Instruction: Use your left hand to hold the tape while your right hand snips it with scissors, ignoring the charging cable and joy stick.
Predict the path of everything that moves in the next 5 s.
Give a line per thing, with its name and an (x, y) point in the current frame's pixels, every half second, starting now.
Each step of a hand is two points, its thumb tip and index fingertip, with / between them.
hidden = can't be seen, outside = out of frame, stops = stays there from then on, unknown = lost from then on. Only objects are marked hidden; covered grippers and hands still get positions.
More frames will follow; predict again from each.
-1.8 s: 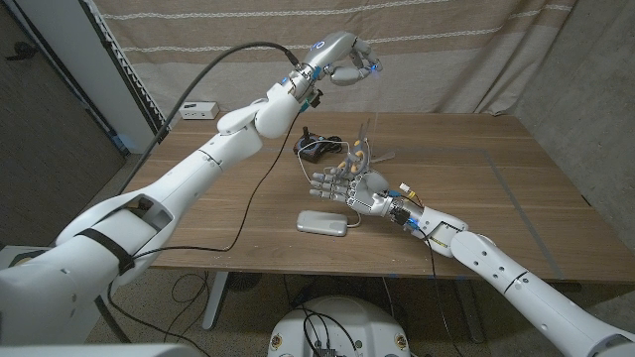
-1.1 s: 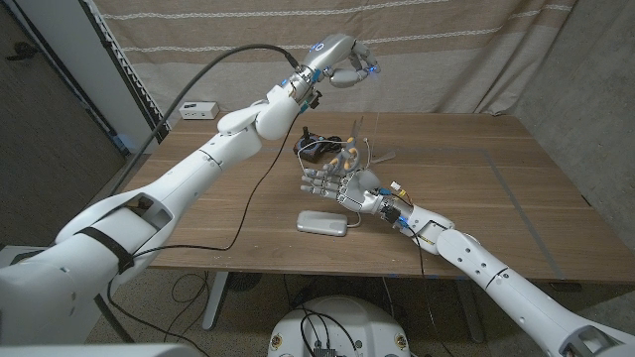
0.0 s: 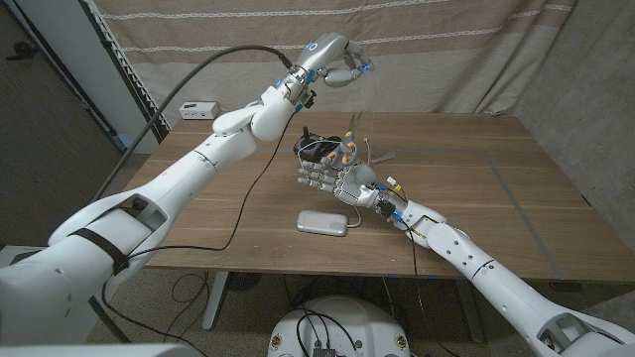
scissors with grey and orange handles: (346, 145) (349, 143) (351, 142) (351, 142) (352, 141) (355, 140) (357, 139) (359, 138) (356, 140) stops
left robot hand: (363, 69)/(371, 67) (359, 69)/(367, 67) (357, 69)/(365, 67) (354, 68)/(362, 66) (352, 68)/(359, 66) (349, 67)/(356, 65) (349, 69)/(356, 67) stops
right robot hand: (348, 150)/(321, 161) (351, 148)/(322, 159) (353, 147)/(323, 158) (353, 147)/(323, 157) (354, 146)/(325, 156) (357, 145)/(327, 155) (359, 144)/(329, 154) (361, 143)/(331, 152) (358, 145)/(328, 154) stops

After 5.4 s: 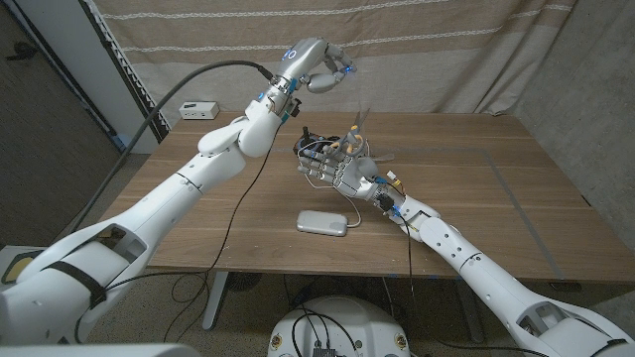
strip of clear tape: (359, 104) (358, 104) (358, 104) (358, 104) (359, 104) (360, 99) (362, 88) (361, 81) (357, 76) (352, 74) (346, 71)
left robot hand: (345, 71)/(353, 69) (343, 71)/(351, 69) (343, 72)/(351, 69) (343, 72)/(351, 69) (343, 73)/(351, 70) (343, 73)/(351, 70) (343, 73)/(350, 70) (341, 72)/(349, 69) (339, 70)/(347, 67) (334, 69)/(342, 66) (329, 68)/(337, 65)
right robot hand: (355, 142)/(324, 150) (355, 141)/(324, 149) (356, 140)/(324, 148) (356, 140)/(325, 148) (355, 141)/(325, 148) (352, 144)/(325, 150) (348, 148)/(325, 152) stops

